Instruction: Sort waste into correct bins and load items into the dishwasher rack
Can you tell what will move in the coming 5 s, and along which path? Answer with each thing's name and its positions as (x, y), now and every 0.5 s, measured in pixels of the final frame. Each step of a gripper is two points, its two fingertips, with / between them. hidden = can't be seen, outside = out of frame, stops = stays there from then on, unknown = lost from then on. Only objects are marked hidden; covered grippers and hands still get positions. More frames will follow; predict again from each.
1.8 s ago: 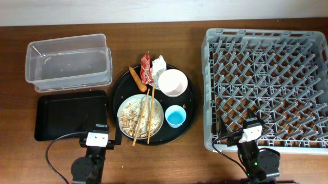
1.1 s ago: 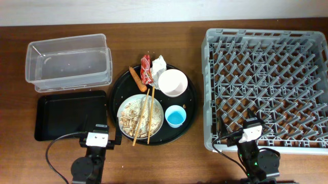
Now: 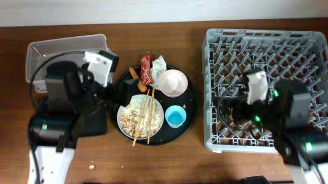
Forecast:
robot's left gripper: (112, 67)/(138, 80) (78, 49)/(113, 61) (105, 72)/(130, 75) (86, 65)/(117, 67) (95, 71)/(123, 72) (102, 62)/(129, 65) (104, 86)/(134, 89) (81, 53)/(114, 55) (103, 99)/(130, 98) (163, 112)/(177, 120) (160, 112)/(174, 119)
robot's right gripper: (212, 98)/(236, 90) (228, 80)/(258, 72) (199, 76)/(223, 74) (197, 69)/(229, 60) (207, 79)/(238, 80) (226, 63)/(253, 66) (217, 98)/(243, 96) (211, 79)/(241, 72) (178, 115)/(202, 110) (216, 101)/(243, 107) (215, 103)/(242, 105)

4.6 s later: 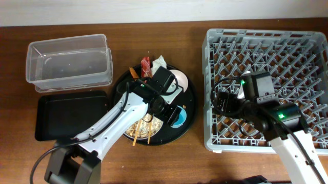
blue cup: (175, 116) (175, 117) (158, 77) (157, 78) (256, 90) (278, 119) hidden hidden hidden (278, 119) (278, 119)
pale pink bowl: (173, 83) (173, 83) (173, 83) (173, 83) (173, 83) (173, 83) (203, 76) (233, 70) (263, 64) (245, 73) (245, 73)
robot's left gripper: (162, 111)/(178, 120) (164, 116)/(169, 119) (146, 74)/(146, 74) (147, 74)/(147, 74) (115, 64)/(123, 64) (111, 74)/(123, 71) (92, 91)/(121, 92) stops
robot's right gripper: (216, 101)/(242, 107) (215, 104)/(242, 106) (189, 92)/(206, 83) (164, 94)/(167, 76) (255, 97)/(267, 103) (257, 80)/(277, 92) (183, 84)/(188, 85) (303, 75)/(303, 75) (266, 59)/(267, 58) (159, 80)/(175, 76) (153, 121)/(155, 121)

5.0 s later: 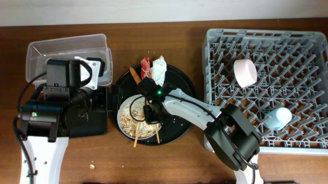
wooden chopstick: (154, 115) (206, 90) hidden (208, 95) stops
wooden chopstick: (140, 119) (140, 119) (140, 119) (143, 119) (175, 96) (207, 99) (214, 99) stops
orange carrot: (138, 79) (138, 79) (138, 79) (129, 77) (143, 79) (140, 80) stops
robot's left gripper: (91, 91)/(121, 92) (91, 91)/(121, 92) (91, 91)/(121, 92) (91, 91)/(121, 92) (91, 91)/(121, 92) (91, 91)/(121, 93) (91, 91)/(121, 92) (91, 91)/(121, 93) (91, 91)/(121, 92) (139, 70)/(158, 73) (154, 68)/(167, 71)
robot's right gripper: (153, 121)/(155, 121) (188, 89)/(189, 89) (211, 90)/(221, 90) (139, 116)/(147, 114) (174, 89)/(174, 89) (205, 80)/(221, 80) (228, 104)/(263, 98) (243, 117)/(269, 123) (242, 108)/(267, 114) stops

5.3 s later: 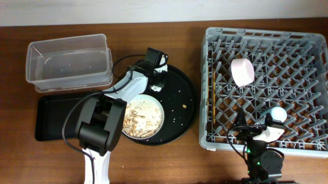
crumpled white napkin: (159, 75) (135, 72) (93, 66) (83, 65) (84, 65) (84, 65) (84, 65) hidden (84, 65) stops
red wrapper: hidden hidden (152, 73) (151, 76) (130, 69) (92, 64) (81, 63) hidden (81, 63) stops
orange carrot: hidden hidden (143, 79) (143, 79) (144, 79) (144, 79) (137, 80) (93, 89) (77, 119) stops
round white plate: (140, 117) (138, 115) (138, 115) (137, 115) (137, 115) (137, 115) (137, 115) (137, 115) (137, 115) (137, 115) (127, 107)
rice and peanut shell scraps: (139, 118) (137, 117) (137, 117) (137, 117) (137, 117) (137, 117) (137, 117) (137, 117) (137, 117) (137, 117) (126, 109)
robot's left gripper: (156, 77)/(165, 79) (141, 65)/(141, 65) (90, 55)/(107, 52) (151, 78)/(156, 79) (92, 50)/(92, 50) (126, 68)/(140, 67) (141, 89)/(146, 89) (92, 104)/(98, 102) (87, 116)/(100, 106) (155, 129)/(158, 130) (159, 110)/(159, 110)

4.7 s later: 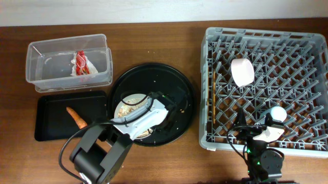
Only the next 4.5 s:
round white plate: (137, 116) (118, 99) (95, 105) (130, 100) (179, 92) (219, 86) stops
rice and peanut shell scraps: (137, 118) (117, 101) (84, 118) (77, 120) (76, 118) stops
robot's left gripper: (156, 128)/(156, 128) (142, 101)/(142, 101) (101, 95)/(101, 95) (85, 100)/(85, 100) (188, 58)/(188, 58) (207, 72)/(220, 79) (82, 80)/(115, 90) (95, 114)/(123, 120) stops

